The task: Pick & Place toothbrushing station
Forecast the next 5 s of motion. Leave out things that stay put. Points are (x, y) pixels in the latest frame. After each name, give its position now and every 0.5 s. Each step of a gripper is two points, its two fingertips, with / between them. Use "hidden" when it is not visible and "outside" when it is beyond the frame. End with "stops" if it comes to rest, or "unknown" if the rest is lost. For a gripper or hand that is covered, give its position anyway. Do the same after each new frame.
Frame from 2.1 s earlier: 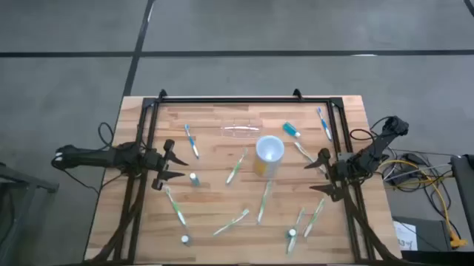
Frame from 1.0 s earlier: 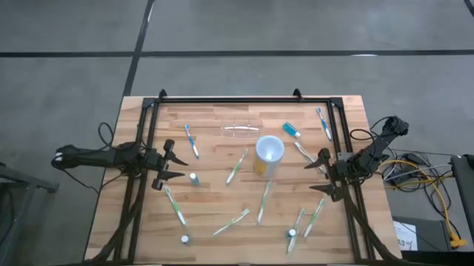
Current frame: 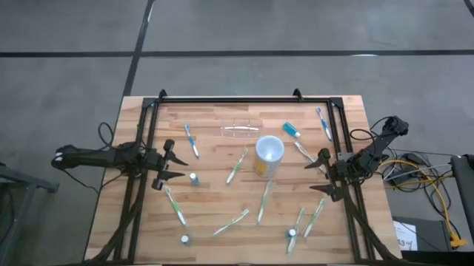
robot's left gripper: (188, 166)/(186, 174) (188, 166)/(186, 174) (188, 166)/(186, 174) (188, 166)/(186, 175) (189, 165)/(187, 174) (188, 155)/(187, 164) (190, 151)/(191, 160) (193, 153)/(194, 162) (195, 159)/(196, 168) (193, 167)/(192, 176) (194, 169)/(194, 178)

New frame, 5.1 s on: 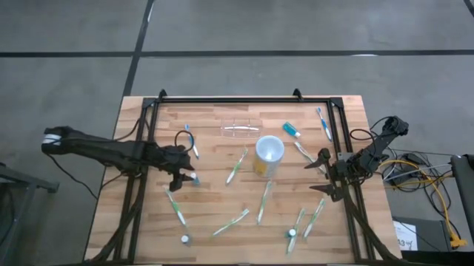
small teal toothpaste tube: (195, 180) (195, 179) (197, 175) (204, 163) (216, 145) (229, 129) (237, 120) (238, 120) (237, 125) (234, 128) (234, 129)
robot's left gripper: (195, 169)/(194, 178) (196, 172)/(196, 178) (197, 172)/(197, 176) (204, 154)/(205, 159) (215, 139)/(216, 144) (228, 123)/(229, 127) (236, 112)/(237, 116) (235, 112)/(237, 116) (236, 118)/(238, 122) (233, 124)/(234, 127) (231, 124)/(233, 129)

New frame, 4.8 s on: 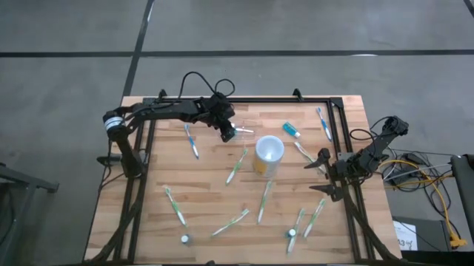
blue and white toothbrush: (192, 141) (192, 141) (192, 141) (192, 141) (192, 141) (192, 141) (192, 141) (191, 142) (191, 142) (193, 137) (202, 127)
robot's left gripper: (231, 124)/(233, 128) (231, 124)/(234, 129) (224, 118)/(226, 124) (200, 128)/(204, 131) (187, 126)/(193, 126) (185, 128)/(191, 126) (184, 127)/(190, 126) (186, 128)/(191, 127) (190, 128)/(190, 128) (193, 121)/(194, 121) (206, 105)/(207, 105)

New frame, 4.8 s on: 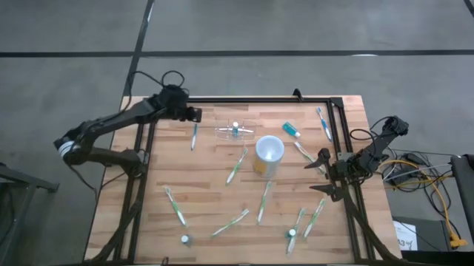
blue and white toothbrush: (195, 131) (212, 122) (225, 115) (222, 117) (219, 125) (218, 126) (221, 126) stops
robot's left gripper: (198, 111)/(199, 112) (216, 100)/(216, 100) (227, 100)/(228, 100) (224, 105)/(225, 106) (221, 113)/(221, 114) (221, 113)/(221, 115) (221, 114)/(222, 116) (221, 114)/(222, 117) (217, 108)/(220, 112) (208, 109)/(210, 113) (202, 130)/(205, 132)

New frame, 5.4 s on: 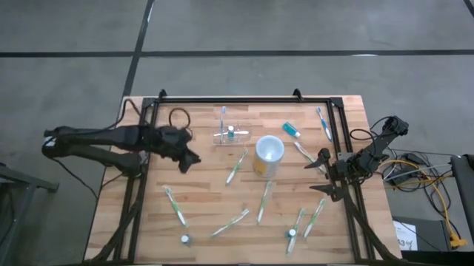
robot's left gripper: (200, 156)/(202, 160) (187, 191)/(187, 197) (180, 216)/(178, 224) (184, 227)/(182, 234) (187, 234)/(185, 240) (189, 230)/(186, 240) (189, 232)/(185, 244) (188, 233)/(185, 245) stops

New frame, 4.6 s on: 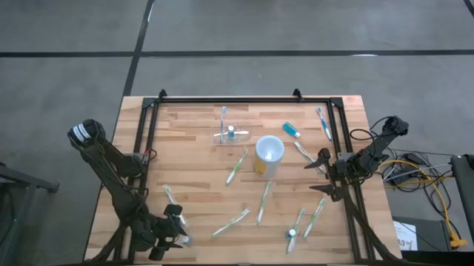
small teal toothpaste tube: (187, 241) (187, 241) (187, 240) (187, 240) (187, 240) (188, 240) (190, 232) (197, 210) (210, 177) (216, 143) (221, 129)
robot's left gripper: (186, 237)/(181, 249) (186, 234)/(182, 245) (188, 232)/(184, 243) (187, 233)/(184, 244) (188, 236)/(185, 246) (189, 236)/(187, 243) (190, 232)/(188, 238) (198, 206)/(198, 212) (208, 170)/(209, 175) (213, 136)/(216, 140) (219, 122)/(222, 126)

